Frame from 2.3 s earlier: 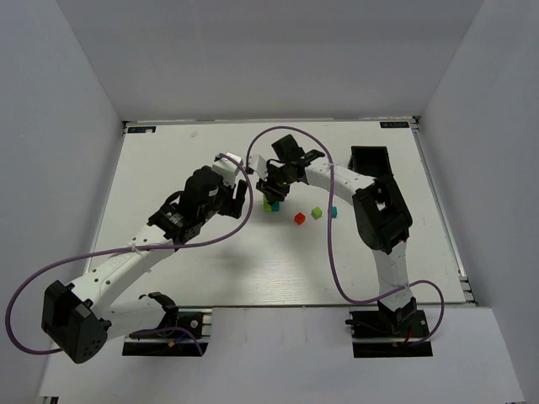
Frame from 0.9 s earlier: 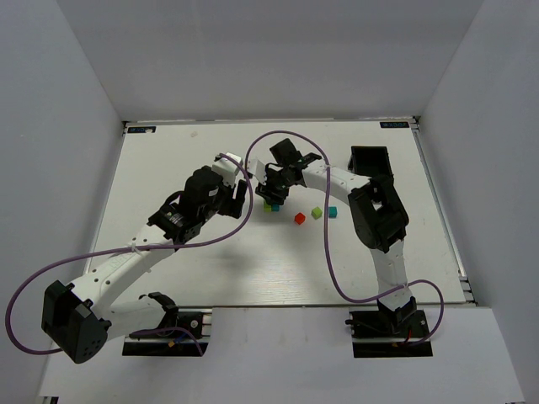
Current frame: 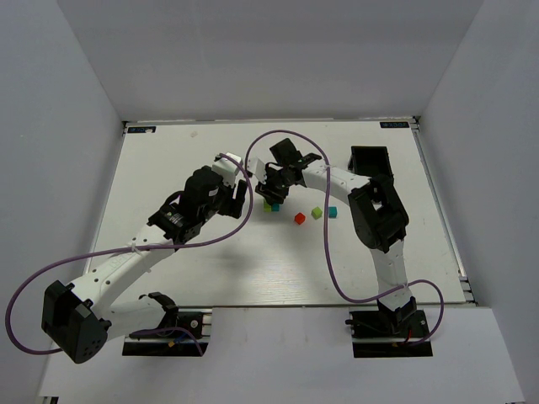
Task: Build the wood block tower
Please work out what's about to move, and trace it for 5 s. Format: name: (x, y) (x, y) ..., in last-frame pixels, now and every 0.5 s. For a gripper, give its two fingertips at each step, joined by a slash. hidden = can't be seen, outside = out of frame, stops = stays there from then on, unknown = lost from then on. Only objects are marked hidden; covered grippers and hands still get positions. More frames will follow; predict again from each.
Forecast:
small green cube: (317, 213) (317, 213) (317, 213) (317, 213) (317, 213) (317, 213) (317, 213) (315, 211) (301, 200) (279, 189) (272, 190)
robot's left gripper: (222, 189)/(244, 198) (222, 189)/(244, 198) (222, 189)/(244, 198) (222, 189)/(244, 198) (233, 195)/(233, 195) (226, 192)/(241, 199) stops
robot's right gripper: (268, 201)/(270, 190) (267, 201)/(270, 190) (266, 204)/(270, 187) (267, 202)/(271, 184) (297, 170)/(298, 168) (320, 201)/(320, 186) (319, 216)/(313, 199) (317, 214)/(314, 207) (302, 201)/(300, 194) (278, 192)/(278, 185) (267, 193)/(267, 186)

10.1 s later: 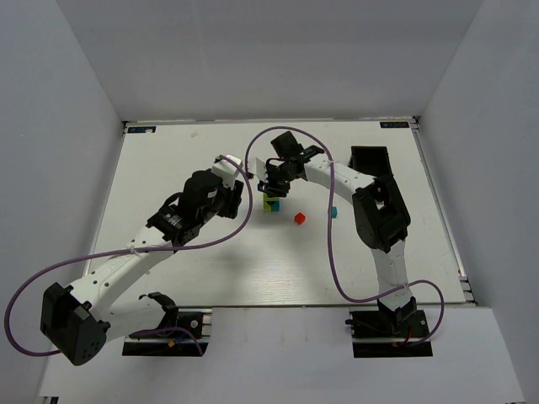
robot's right gripper: (269, 196)/(269, 187) (269, 196)/(269, 187) (269, 194)/(269, 187) (270, 195)/(270, 188) (270, 196)/(270, 187) (271, 202)/(270, 183) (274, 200)/(274, 176) (325, 182)/(325, 182) (332, 217)/(332, 193) (331, 216)/(330, 199) (332, 216)/(332, 201)

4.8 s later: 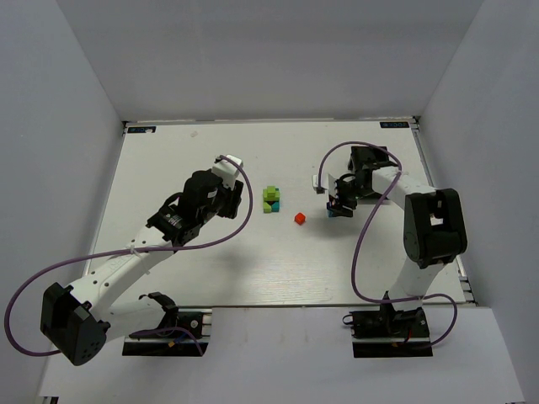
small teal cube: (333, 212) (332, 211) (322, 197) (293, 189) (273, 186) stops
robot's right gripper: (332, 215)/(332, 199) (332, 215)/(332, 204) (328, 209)/(328, 202) (291, 181)/(291, 174) (272, 191)/(271, 184) stops

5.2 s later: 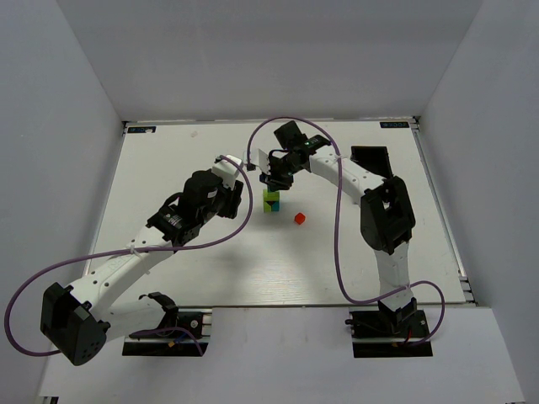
small red cube: (300, 219) (300, 219) (300, 219) (300, 219) (300, 219) (300, 219) (300, 219) (299, 219) (298, 217) (293, 204) (279, 179)
robot's right gripper: (271, 190)/(271, 183) (270, 190)/(270, 183) (270, 190)/(270, 183) (271, 198)/(271, 181) (277, 202)/(277, 178) (311, 208)/(311, 206) (309, 227)/(303, 211) (302, 223)/(296, 208) (299, 221)/(297, 214) (293, 203)/(291, 196) (276, 184)/(276, 176)

